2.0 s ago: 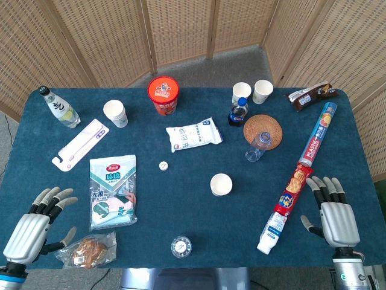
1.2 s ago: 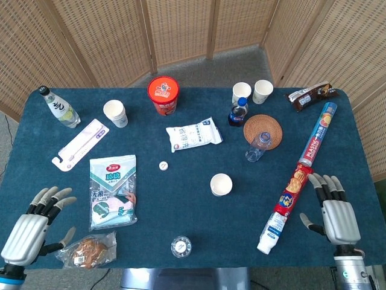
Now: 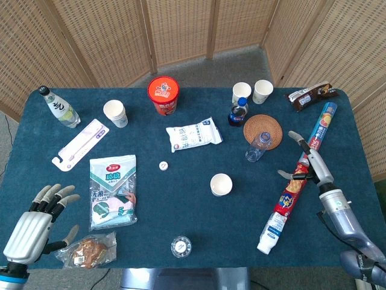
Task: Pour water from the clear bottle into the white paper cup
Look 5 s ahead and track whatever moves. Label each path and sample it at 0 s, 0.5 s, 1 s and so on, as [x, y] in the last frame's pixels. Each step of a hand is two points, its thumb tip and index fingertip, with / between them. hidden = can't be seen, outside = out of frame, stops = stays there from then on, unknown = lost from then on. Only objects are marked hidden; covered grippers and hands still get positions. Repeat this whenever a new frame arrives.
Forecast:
clear plastic bottle: [258, 147] [258, 147] [258, 147] [257, 147] [258, 148] [261, 150] [261, 148] [258, 149] [254, 149] [252, 152] [253, 156]
left robot hand: [77, 226]/[79, 196] [78, 225]/[80, 196] [78, 224]/[79, 194] [72, 224]/[73, 194] [67, 226]/[67, 196] [64, 224]/[64, 195] [63, 222]/[64, 192] [64, 221]/[64, 192] [62, 222]/[62, 193] [64, 222]/[65, 192] [69, 221]/[69, 192]
right robot hand: [278, 172]/[289, 133] [271, 164]/[282, 127] [264, 160]/[273, 126] [252, 159]/[260, 125] [247, 155]/[254, 128] [250, 149]/[251, 142] [249, 148]/[251, 141] [244, 153]/[246, 144] [240, 153]/[243, 141] [241, 156]/[242, 142] [244, 159]/[244, 144]

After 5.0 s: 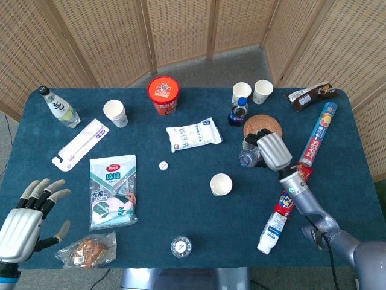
clear plastic bottle: [253, 156] [253, 159] [251, 161] [248, 162] [246, 160] [244, 160] [243, 160] [242, 159] [243, 158] stops
right robot hand: [244, 159]/[244, 144] [245, 161]/[242, 146] [246, 163]/[240, 149] [244, 165]/[235, 153] [241, 164]/[231, 152] [239, 165]/[228, 154] [238, 165]/[226, 155] [238, 163]/[226, 153] [238, 163]/[226, 153] stops

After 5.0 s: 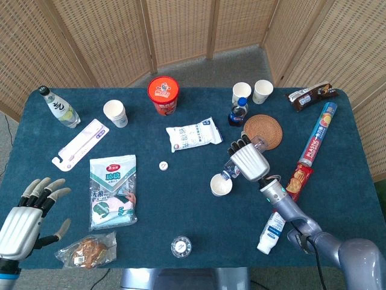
clear plastic bottle: [245, 157] [245, 161] [245, 166] [253, 157] [255, 153] [250, 152] [247, 152] [249, 153] [250, 154] [251, 156] [253, 156]
right robot hand: [241, 162]/[229, 152] [241, 166]/[229, 155] [239, 173]/[235, 153] [241, 162]/[246, 145] [241, 158]/[249, 140] [235, 156]/[244, 140] [233, 156]/[239, 143] [234, 157]/[238, 147] [235, 158]/[238, 145] [237, 161]/[239, 137] [242, 162]/[245, 138]

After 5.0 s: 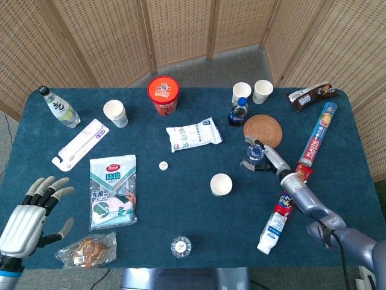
right robot hand: [242, 162]/[245, 138] [241, 164]/[244, 138] [239, 160]/[242, 135] [240, 158]/[244, 134] [241, 158]/[246, 133] [241, 154]/[246, 127] [241, 150]/[247, 121] [245, 146]/[251, 112] [257, 145]/[266, 106] [277, 153]/[289, 111] [296, 164]/[309, 122]

